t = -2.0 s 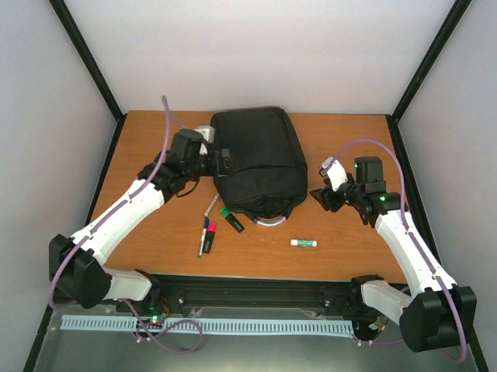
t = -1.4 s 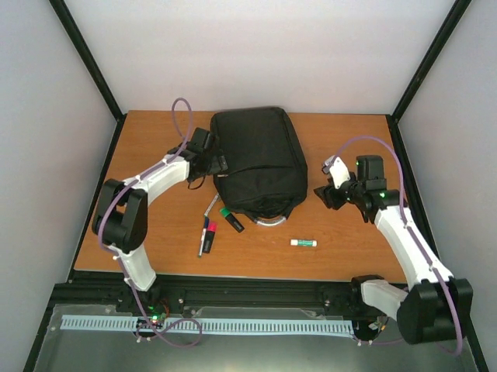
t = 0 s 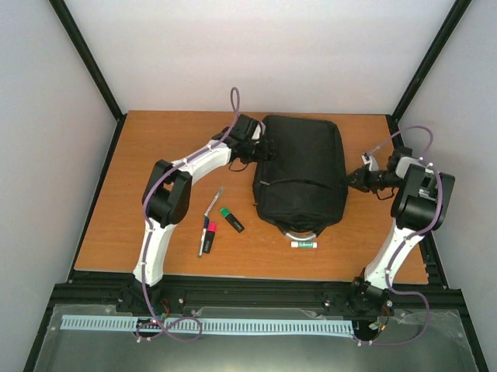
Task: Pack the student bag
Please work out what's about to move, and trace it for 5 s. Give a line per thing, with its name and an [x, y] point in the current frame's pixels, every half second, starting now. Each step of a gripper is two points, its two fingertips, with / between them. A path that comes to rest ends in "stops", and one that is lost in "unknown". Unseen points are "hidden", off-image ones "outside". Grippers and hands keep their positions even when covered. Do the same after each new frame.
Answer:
white and green glue stick: [304, 245] [304, 249] [304, 252] [304, 251] [304, 250] [304, 252] [304, 255] stops
robot's left gripper: [259, 157]/[278, 154] [235, 179]/[255, 180] [233, 201]/[247, 204] [243, 204]/[251, 207] [245, 201]/[245, 201] [241, 213]/[241, 213] [257, 225]/[257, 225] [282, 239]/[282, 239] [287, 240]/[291, 244] [259, 199]/[277, 209] [243, 153]/[259, 150]
robot's right gripper: [342, 181]/[344, 183] [344, 188]/[354, 185] [305, 211]/[313, 197] [292, 219]/[300, 205] [292, 220]/[300, 206] [277, 195]/[285, 184] [266, 187]/[275, 181] [267, 187]/[275, 181] [270, 187]/[278, 181] [300, 180]/[314, 169] [311, 203]/[325, 192]

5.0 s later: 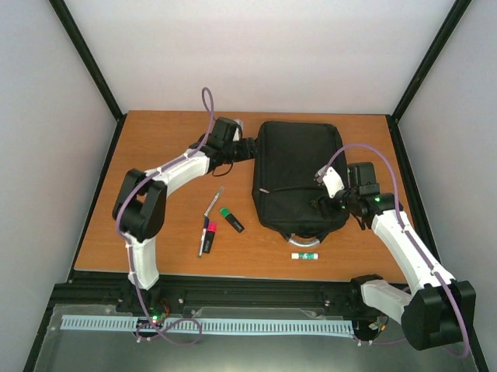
black backpack: [300, 181] [299, 180] [294, 178] [286, 174] [283, 173] [283, 173] [283, 173] [283, 173] [283, 173] [284, 170] [285, 168]
robot's left gripper: [242, 153]/[258, 148] [255, 151]/[263, 148] [250, 153]/[251, 153] [232, 166]/[234, 165] [234, 169]/[257, 168] [252, 189]/[276, 204] [230, 179]/[258, 192] [269, 198]/[282, 216] [286, 212]/[292, 230] [291, 219]/[292, 222] [304, 212]/[304, 212]
robot's right gripper: [310, 204]/[325, 192] [308, 210]/[318, 199] [303, 218]/[310, 209] [307, 188]/[315, 183] [323, 202]/[338, 190] [317, 225]/[329, 210] [314, 227]/[332, 206] [320, 225]/[333, 211] stops

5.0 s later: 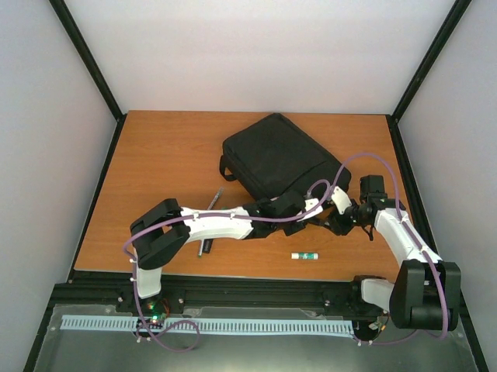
black backpack: [285, 168] [285, 168] [285, 167] [285, 167] [286, 167] [286, 167] [286, 166] [286, 166] [282, 172] [276, 178] [276, 178]
robot's left gripper: [304, 212]/[304, 212] [305, 213]/[305, 213] [305, 213]/[305, 213] [305, 212]/[305, 212] [304, 211]/[304, 211] [307, 209]/[307, 209] [308, 206]/[308, 206] [308, 205]/[308, 205] [296, 219]/[296, 219] [278, 226]/[280, 228] [235, 192]/[260, 195]
robot's right gripper: [322, 224]/[332, 215] [320, 215]/[327, 207] [324, 212]/[327, 209] [326, 210]/[328, 208] [321, 216]/[325, 211] [318, 209]/[323, 204] [324, 201]/[325, 200] [327, 205]/[327, 205] [335, 209]/[336, 209] [337, 206]/[338, 206] [339, 207]/[339, 207]

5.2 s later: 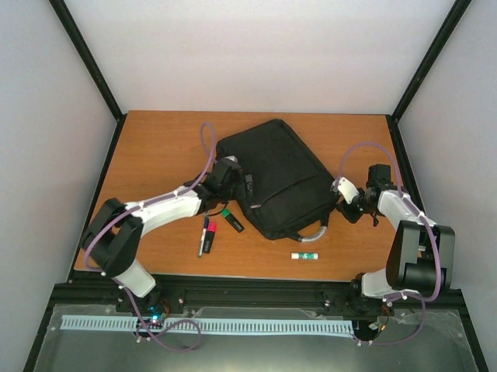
black backpack: [276, 178] [297, 164] [300, 163] [300, 163] [300, 163] [298, 164] stops
robot's left gripper: [229, 188]/[254, 184] [257, 152]/[276, 148] [274, 167]/[290, 175] [284, 192]/[294, 206] [292, 197]/[294, 200] [291, 199]/[291, 199] [287, 202]/[287, 202] [287, 202]/[287, 202] [267, 160]/[292, 180] [208, 165]/[238, 167] [197, 184]/[226, 185]
robot's right gripper: [338, 209]/[339, 209] [332, 215]/[332, 215] [327, 216]/[327, 216] [327, 217]/[327, 217] [327, 217]/[327, 216] [334, 213]/[335, 213] [341, 200]/[342, 199] [340, 199]/[343, 197] [336, 190]/[356, 174] [308, 189]/[325, 167] [292, 175]/[308, 158]

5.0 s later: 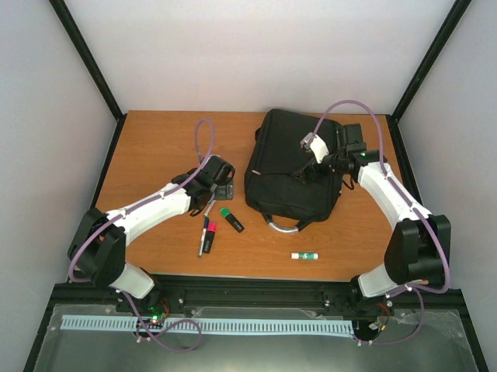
black backpack: [295, 167] [295, 167] [295, 167] [298, 168] [309, 174] stops
silver pen: [214, 202] [214, 202] [214, 202] [214, 202] [214, 202] [214, 202] [214, 202] [214, 201] [225, 190] [236, 180] [262, 186]
robot's left gripper: [198, 184]/[227, 186] [220, 180]/[247, 179] [241, 137]/[264, 132] [265, 143]/[287, 143] [241, 148]/[267, 152] [204, 185]/[223, 191] [202, 198]/[215, 202] [208, 204]/[214, 206] [209, 203]/[211, 204] [222, 180]/[224, 181] [267, 192]/[269, 193]
robot's right gripper: [292, 177]/[308, 159] [288, 180]/[302, 161] [300, 168]/[321, 149] [306, 161]/[331, 145] [297, 164]/[318, 144] [298, 164]/[316, 146] [298, 165]/[311, 151] [298, 165]/[308, 153] [301, 166]/[317, 149] [311, 181]/[323, 164] [319, 187]/[325, 173]

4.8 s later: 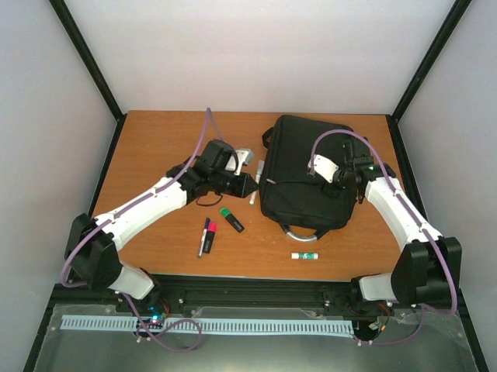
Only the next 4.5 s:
silver pen: [256, 182] [271, 192] [285, 202] [297, 197] [296, 187] hidden hidden hidden hidden hidden
robot's left gripper: [255, 187]/[257, 187] [275, 198]/[276, 198] [282, 207]/[284, 207] [298, 201]/[299, 202] [297, 187]/[298, 187] [277, 186]/[288, 188] [269, 205]/[277, 206] [283, 206]/[289, 207] [285, 198]/[287, 199] [284, 184]/[286, 184]
robot's right gripper: [319, 189]/[326, 174] [317, 188]/[322, 176] [318, 174]/[319, 173] [315, 171]/[316, 170] [314, 176]/[314, 175] [311, 180]/[311, 180] stops

